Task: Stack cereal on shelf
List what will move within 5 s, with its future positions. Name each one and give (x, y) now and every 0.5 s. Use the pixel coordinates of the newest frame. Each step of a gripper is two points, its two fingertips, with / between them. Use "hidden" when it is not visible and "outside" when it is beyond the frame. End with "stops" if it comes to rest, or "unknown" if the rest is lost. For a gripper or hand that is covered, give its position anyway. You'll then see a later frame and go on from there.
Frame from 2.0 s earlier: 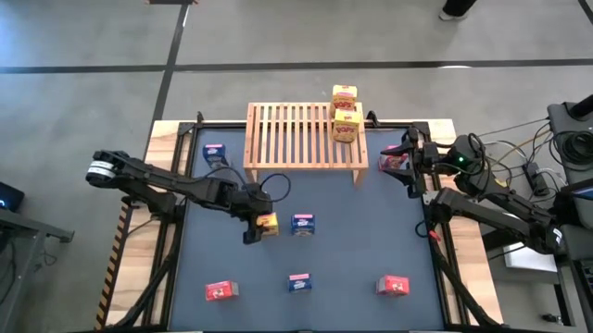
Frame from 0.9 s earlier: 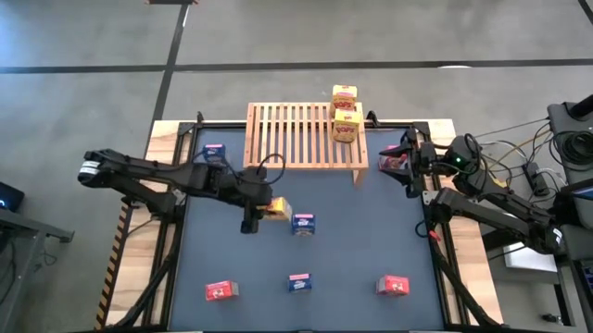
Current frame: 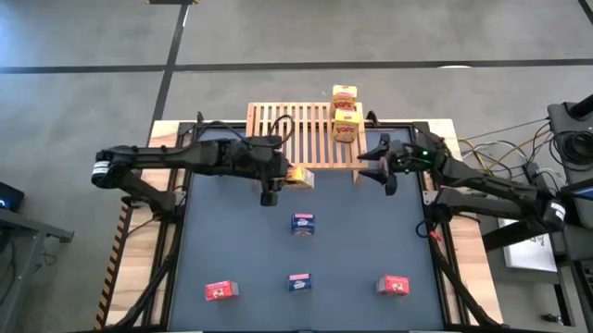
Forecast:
yellow cereal box: (296, 178) (309, 177) (319, 175) (320, 175) (319, 176) (319, 176) (320, 177) (321, 177) (324, 174) (339, 161) (350, 152)
robot's left gripper: (297, 170)/(296, 180) (314, 169)/(314, 179) (322, 169)/(322, 179) (323, 168)/(323, 178) (323, 169)/(323, 179) (323, 167)/(323, 177) (326, 171)/(325, 181) (326, 171)/(325, 181) (324, 165)/(323, 181) (314, 162)/(313, 181) (310, 164)/(308, 183)
robot's right gripper: (358, 170)/(357, 158) (346, 175)/(346, 161) (342, 179)/(341, 166) (336, 182)/(335, 168) (328, 187)/(326, 173) (327, 189)/(325, 171) (327, 188)/(324, 170) (326, 186)/(325, 174) (328, 185)/(326, 173) (349, 165)/(349, 153) (358, 157)/(358, 146)

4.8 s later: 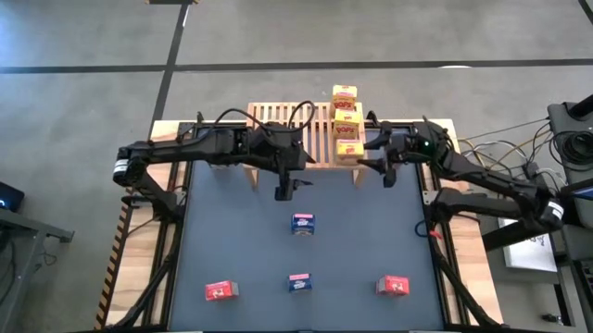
robot's left gripper: (314, 163)/(312, 182) (300, 161)/(299, 180) (286, 162)/(286, 181) stops
robot's right gripper: (357, 159)/(357, 147) (358, 157)/(357, 146) (355, 159)/(354, 148) (360, 157)/(359, 146) (356, 156)/(356, 145) (353, 155)/(352, 145) (352, 154)/(352, 142) (355, 159)/(354, 144) (365, 159)/(367, 144) (376, 152)/(384, 141) (380, 148)/(388, 137)

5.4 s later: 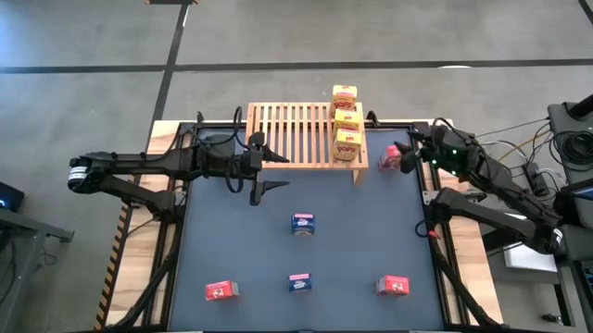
robot's right gripper: (392, 142)/(404, 133) (385, 146)/(398, 139) (385, 149)/(399, 141) (384, 146)/(403, 137) (388, 149)/(407, 143) (385, 149)/(404, 143) (385, 153)/(403, 147) (385, 151)/(403, 144) (384, 144)/(402, 137) stops

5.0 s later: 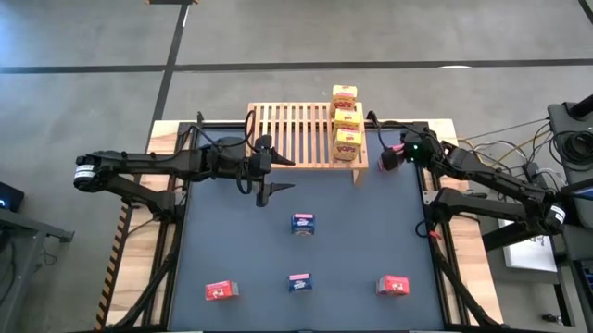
red cereal box: (393, 159) (393, 159) (393, 159) (392, 159) (392, 159) (392, 159) (392, 159) (393, 154) (397, 140) (401, 122) (395, 112)
robot's left gripper: (295, 165)/(295, 183) (295, 165)/(294, 184) (295, 165)/(294, 184) (295, 165)/(295, 183) (295, 165)/(295, 183) (295, 165)/(295, 183) (295, 165)/(295, 183) (295, 165)/(294, 184) (294, 163)/(295, 182) (294, 158)/(295, 177) (298, 142)/(301, 163)
robot's right gripper: (384, 146)/(403, 137) (379, 154)/(397, 144) (390, 147)/(411, 139) (389, 152)/(409, 146) (387, 153)/(408, 147) (385, 156)/(405, 150) (384, 157)/(402, 151) (385, 151)/(400, 146) (391, 138)/(408, 131) (401, 116)/(417, 109) (387, 116)/(396, 107)

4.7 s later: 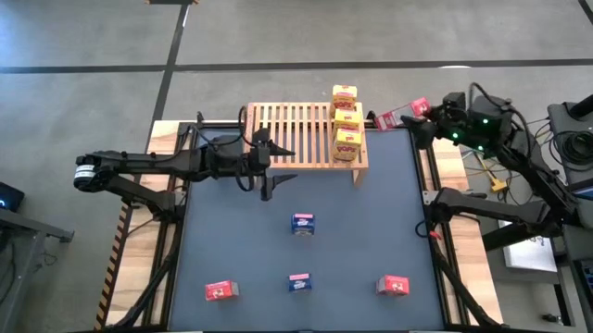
red cereal box: (403, 115) (389, 111) (353, 116) (347, 114) (346, 113) (346, 113) (343, 112) (335, 106) (323, 101) (302, 88) (302, 88)
robot's left gripper: (296, 154)/(298, 173) (296, 133)/(301, 154) (325, 129)/(330, 149) (326, 112)/(334, 131) (333, 109)/(341, 128) (331, 111)/(336, 123) (328, 111)/(333, 123) (318, 106)/(323, 118) (315, 103)/(317, 113) (294, 89)/(294, 98) (307, 92)/(306, 100)
robot's right gripper: (396, 117)/(408, 109) (379, 115)/(388, 105) (353, 119)/(361, 108) (349, 115)/(357, 104) (347, 116)/(354, 104) (346, 119)/(353, 105) (348, 123)/(354, 105) (365, 125)/(371, 106) (375, 131)/(380, 113) (368, 133)/(374, 115) (367, 137)/(373, 119)

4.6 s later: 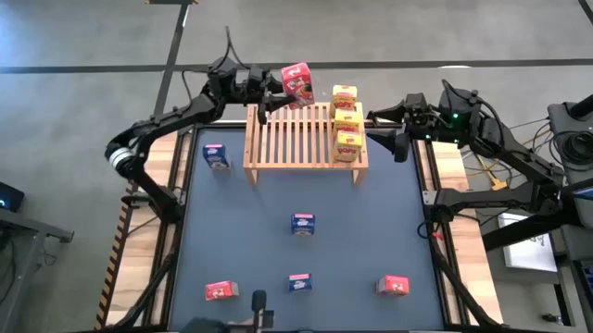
red cereal box: (297, 85) (303, 89) (309, 92) (312, 95) (310, 97) (308, 99) (308, 100) (307, 101) stops
robot's left gripper: (295, 90)/(295, 99) (307, 91)/(307, 98) (309, 94)/(308, 100) (305, 99)/(306, 106) (306, 103)/(306, 109) (304, 104)/(305, 111) (301, 105)/(302, 112) (300, 108)/(301, 117) (297, 108)/(299, 117) (295, 107)/(297, 119) (284, 103)/(288, 117)

